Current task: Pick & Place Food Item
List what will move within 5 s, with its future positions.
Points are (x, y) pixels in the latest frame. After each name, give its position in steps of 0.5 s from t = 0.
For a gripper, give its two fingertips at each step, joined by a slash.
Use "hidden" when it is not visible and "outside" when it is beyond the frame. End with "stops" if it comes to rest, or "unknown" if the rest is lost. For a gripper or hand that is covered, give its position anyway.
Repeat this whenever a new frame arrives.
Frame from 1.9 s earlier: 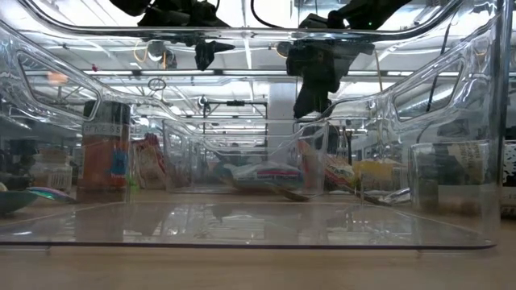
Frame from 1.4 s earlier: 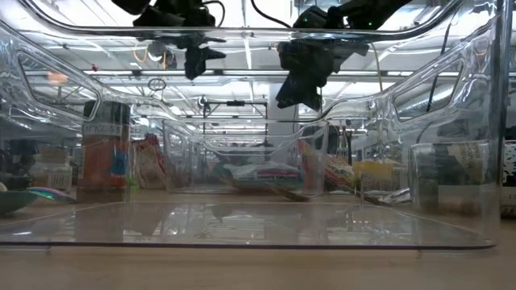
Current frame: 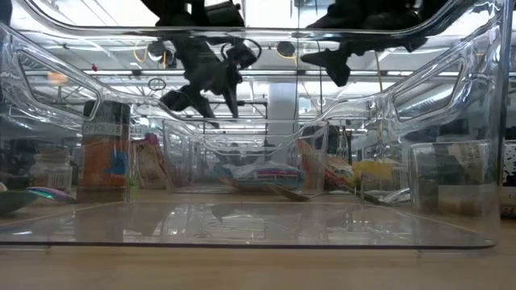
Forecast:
blue and yellow snack bag: (260, 176) (260, 176) (260, 176) (260, 176) (260, 176) (260, 176) (260, 176) (260, 176) (261, 170) (264, 162) (268, 155)
robot's left gripper: (219, 128)/(236, 117) (217, 142)/(235, 133) (219, 145)/(237, 136) (218, 149)/(234, 142) (223, 134)/(234, 130) (223, 157)/(231, 154) (223, 161)/(228, 160) (220, 170)/(225, 169) (222, 169)/(223, 169) (227, 157)/(227, 157) (259, 120)/(259, 120)
robot's right gripper: (308, 26)/(303, 53) (310, 37)/(307, 63) (311, 38)/(307, 63) (312, 45)/(309, 69) (310, 48)/(308, 72) (311, 51)/(309, 75) (311, 52)/(309, 75) (314, 62)/(312, 86) (315, 62)/(313, 87) (315, 62)/(313, 87) (315, 38)/(309, 63)

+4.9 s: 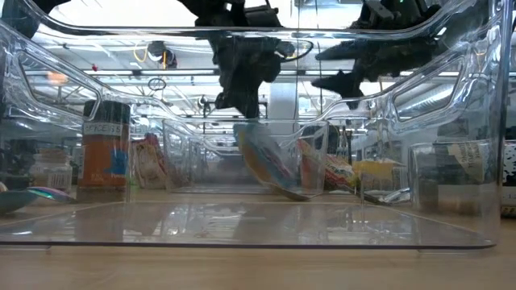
blue and yellow snack bag: (265, 156) (279, 149) (291, 141) (295, 134) (296, 135) (297, 136) (298, 136) (298, 136) (300, 132) (301, 128) (301, 124)
robot's left gripper: (256, 123)/(256, 123) (281, 109)/(281, 109) (295, 104)/(295, 104) (298, 102)/(298, 102) (298, 103)/(298, 103) (299, 102)/(299, 102) (300, 101)/(300, 101) (300, 101)/(300, 101) (302, 99)/(302, 99) (308, 93)/(308, 93) (315, 86)/(315, 86)
robot's right gripper: (315, 50)/(311, 74) (312, 42)/(309, 67) (309, 72)/(313, 92) (303, 87)/(310, 106) (304, 89)/(306, 97) (305, 93)/(305, 93) (305, 93)/(305, 93) (305, 94)/(308, 102) (303, 88)/(307, 99) (302, 82)/(304, 90) (297, 89)/(297, 89)

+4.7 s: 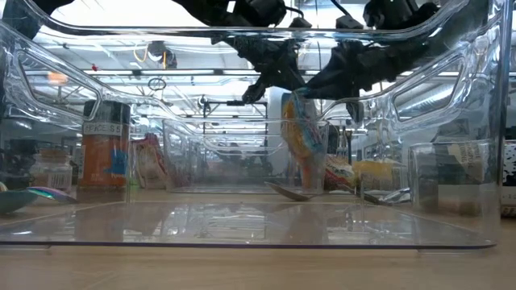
blue and yellow snack bag: (302, 127) (301, 126) (298, 121) (275, 114) (253, 122) (256, 128) (261, 105) (277, 85) (292, 64) (290, 55) (294, 54)
robot's left gripper: (308, 93)/(308, 93) (313, 88)/(315, 86) (302, 88)/(307, 80) (258, 66)/(262, 50) (225, 82)/(226, 69) (220, 118)/(220, 108) (227, 120)/(228, 111) (246, 97)/(246, 85) (271, 52)/(269, 38) (280, 48)/(277, 32) (282, 44)/(281, 40)
robot's right gripper: (303, 86)/(304, 90) (297, 87)/(297, 87) (298, 76)/(298, 76) (281, 68)/(281, 68) (254, 80)/(254, 80) (254, 81)/(254, 81) (259, 49)/(259, 49) (289, 11)/(289, 11) outside outside outside

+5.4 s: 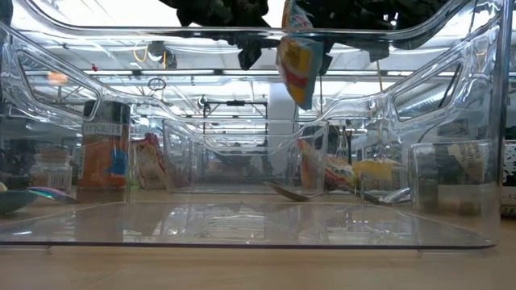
blue and yellow snack bag: (299, 53) (273, 61) (238, 75) (255, 78) (273, 70) (267, 75) (264, 75) (267, 77) (269, 93) (281, 114) (283, 118)
robot's left gripper: (282, 43)/(282, 42) (257, 45)/(257, 45) (252, 37)/(252, 36) (255, 41)/(255, 41) (259, 39)/(259, 39) (261, 38)/(261, 38) (259, 47)/(260, 45) (244, 46)/(248, 35) (211, 2)/outside outside (213, 10)/outside
robot's right gripper: outside outside/(288, 15) outside/(277, 16) (271, 9)/(272, 26) (266, 29)/(270, 43) (270, 45)/(271, 47) (268, 43)/(268, 43) (270, 49)/(270, 49) (272, 69)/(272, 69) (284, 87)/(284, 87) (287, 92)/(287, 92)

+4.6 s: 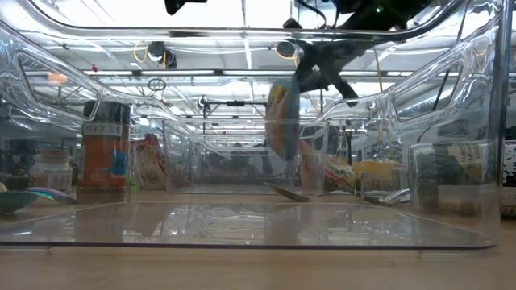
blue and yellow snack bag: (283, 118) (283, 118) (281, 107) (285, 115) (287, 133) (291, 145) (294, 149) (296, 151) (299, 152) (303, 154) (307, 155)
robot's left gripper: outside (214, 12)/outside (218, 15)/outside (218, 14)/outside (218, 14)/outside (219, 11)/outside stops
robot's right gripper: (286, 91)/(286, 91) (285, 86)/(285, 86) (281, 75)/(281, 75) (288, 86)/(288, 86) (288, 103)/(288, 103) (293, 113)/(293, 113) (294, 118)/(294, 118) (299, 124)/(299, 124) (300, 120)/(304, 125) (304, 121)/(310, 126) (309, 123)/(315, 128)

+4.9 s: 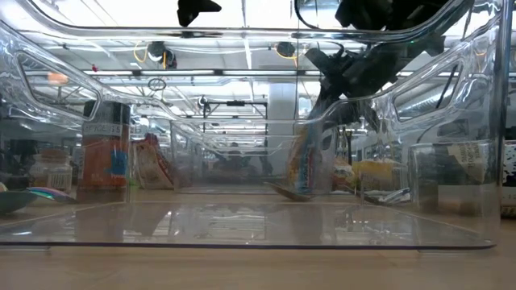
blue and yellow snack bag: (306, 155) (311, 155) (315, 155) (293, 163) (270, 171) (252, 177) (252, 177) (252, 177) (253, 177) (256, 178) (258, 178)
robot's left gripper: (221, 9)/outside (223, 7)/outside (224, 8)/outside (224, 8)/outside (212, 30)/(212, 15) (214, 132)/(218, 122) (223, 123)/(237, 112) (211, 159)/(228, 154) (208, 164)/(225, 161) (217, 163)/(234, 159) (218, 69)/(226, 57)
robot's right gripper: (308, 124)/(314, 129) (318, 118)/(323, 122) (324, 124)/(329, 128) (316, 108)/(320, 112) (329, 95)/(333, 99) (340, 75)/(343, 79) (339, 62)/(341, 68) (336, 69)/(339, 75) (333, 65)/(335, 71) stops

